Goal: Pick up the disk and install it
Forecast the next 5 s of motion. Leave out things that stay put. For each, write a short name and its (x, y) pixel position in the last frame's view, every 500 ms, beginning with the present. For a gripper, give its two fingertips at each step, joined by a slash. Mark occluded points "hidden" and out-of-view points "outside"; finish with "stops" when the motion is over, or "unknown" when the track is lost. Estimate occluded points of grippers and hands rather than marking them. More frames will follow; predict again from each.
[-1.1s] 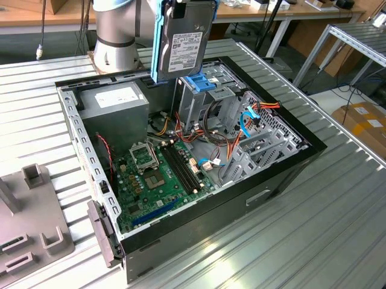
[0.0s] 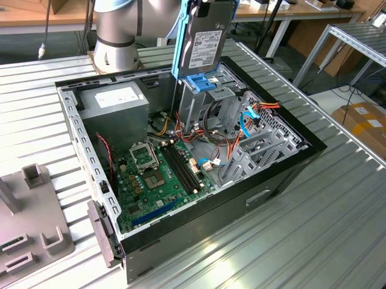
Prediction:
hard disk in blue caddy: (203, 35) (208, 34) (213, 33) (217, 32) (222, 31) (223, 31) (224, 32) (225, 33) (227, 34) (229, 36) (231, 38)
gripper: (190, 10)/(199, 18) (202, 9)/(211, 16) (213, 8)/(222, 15) (214, 8)/(223, 15) (214, 7)/(223, 14) (214, 6)/(223, 13) (214, 6)/(223, 13) (216, 8)/(225, 15) (218, 9)/(227, 16) (220, 10)/(229, 18) (222, 12)/(232, 19)

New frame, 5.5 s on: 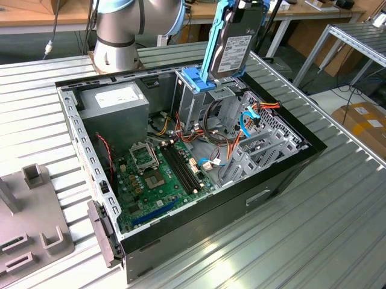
hard disk in blue caddy: (233, 40) (236, 42) (239, 44) (242, 47) (245, 49) (247, 52) (250, 54) (253, 57) (256, 60) (260, 64) (264, 67)
gripper: (225, 14)/(234, 21) (227, 16)/(237, 23) (230, 18)/(240, 25) (234, 21)/(244, 28) (237, 23)/(247, 31) (240, 25)/(250, 33) (242, 27)/(253, 35) (246, 29)/(257, 38) (250, 33)/(261, 41) (255, 36)/(266, 45) (259, 39)/(271, 48)

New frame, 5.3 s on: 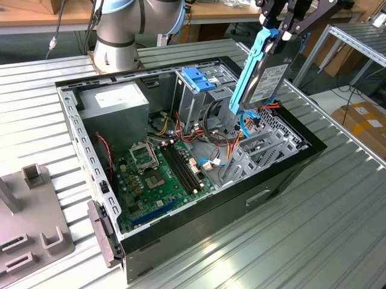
hard disk in blue caddy: (266, 69) (269, 72) (272, 75) (275, 78) (278, 81) (281, 83) (283, 86) (286, 88) (287, 90) (286, 92) (285, 93)
gripper: (262, 41)/(274, 50) (266, 45)/(278, 54) (271, 48)/(284, 58) (276, 52)/(289, 62) (279, 54)/(292, 64) (280, 55)/(293, 65) (285, 58)/(298, 69) (288, 61)/(301, 71) (288, 61)/(302, 71) (288, 62)/(302, 72) (287, 65)/(300, 75)

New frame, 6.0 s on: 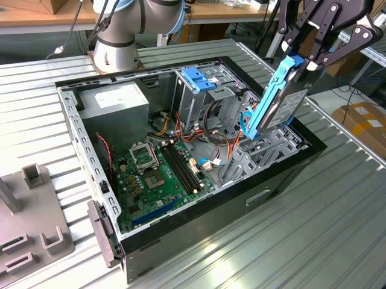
hard disk in blue caddy: (283, 96) (283, 97) (285, 98) (285, 101) (283, 103) (283, 104) (282, 104) (280, 107) (280, 108) stops
gripper: (285, 68)/(298, 78) (285, 68)/(298, 79) (286, 69)/(299, 80) (288, 71)/(301, 82) (287, 74)/(300, 85) (285, 76)/(298, 86) (285, 76)/(297, 87) (283, 79)/(295, 89) (282, 80)/(294, 91) stops

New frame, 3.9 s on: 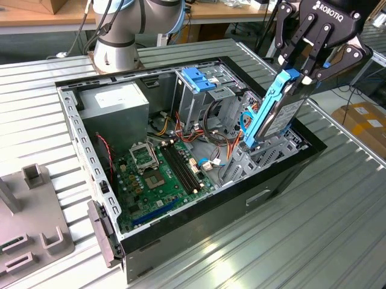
hard disk in blue caddy: (280, 108) (279, 109) (279, 110) (279, 110) (279, 110) (278, 112) (278, 112) (278, 112) (276, 116) (271, 123) (270, 126)
gripper: (282, 80)/(294, 91) (281, 82)/(293, 93) (281, 83)/(293, 93) (281, 83)/(294, 93) (281, 83)/(293, 94) (281, 84)/(293, 95) (280, 86)/(292, 96) (280, 86)/(292, 96) (279, 86)/(291, 97) (273, 97)/(284, 107) (271, 101)/(282, 111)

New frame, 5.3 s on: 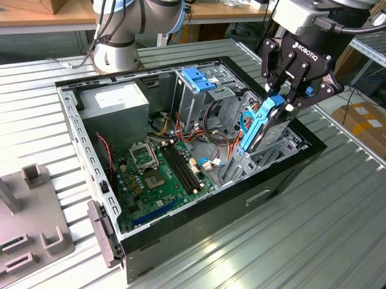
hard disk in blue caddy: (268, 128) (264, 136) (261, 143) (257, 151) (253, 158) stops
gripper: (270, 102)/(281, 112) (265, 111)/(275, 122) (262, 117)/(272, 127) (261, 120)/(271, 130) (258, 116)/(274, 132) (256, 113)/(277, 134) (256, 113)/(277, 134) (257, 112)/(278, 133) (256, 110)/(276, 130) (254, 116)/(273, 136) (253, 117)/(273, 137)

